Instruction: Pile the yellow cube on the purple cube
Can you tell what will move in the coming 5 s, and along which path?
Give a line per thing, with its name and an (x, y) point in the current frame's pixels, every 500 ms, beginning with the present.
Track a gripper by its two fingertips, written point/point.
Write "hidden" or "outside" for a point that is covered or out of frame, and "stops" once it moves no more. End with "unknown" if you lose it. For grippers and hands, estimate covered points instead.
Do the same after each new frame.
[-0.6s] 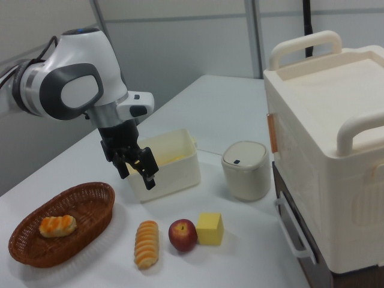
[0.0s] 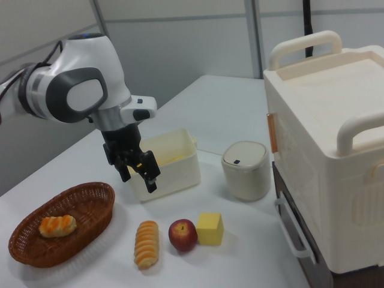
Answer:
yellow cube: (210, 229) (210, 229) (210, 229) (210, 229) (211, 228) (212, 228) (212, 228) (213, 228) (221, 236) (235, 250) (243, 258)
gripper: (153, 190)/(129, 180) (163, 191)/(137, 183) (189, 201)/(160, 197) (210, 216)/(182, 212) (218, 223)/(190, 220) (221, 223)/(194, 219) (228, 220)/(201, 216) (225, 227)/(198, 223) (223, 230)/(206, 227) (241, 241)/(220, 237) (271, 277)/(244, 273)

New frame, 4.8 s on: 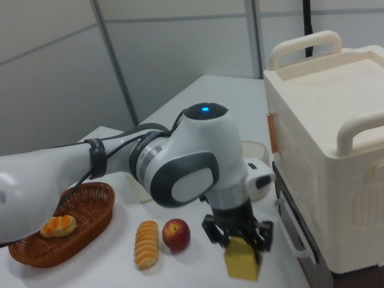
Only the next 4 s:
gripper: (258, 259)/(234, 255) outside outside outside outside outside outside (237, 228)/(205, 215) (180, 196)/(154, 185)

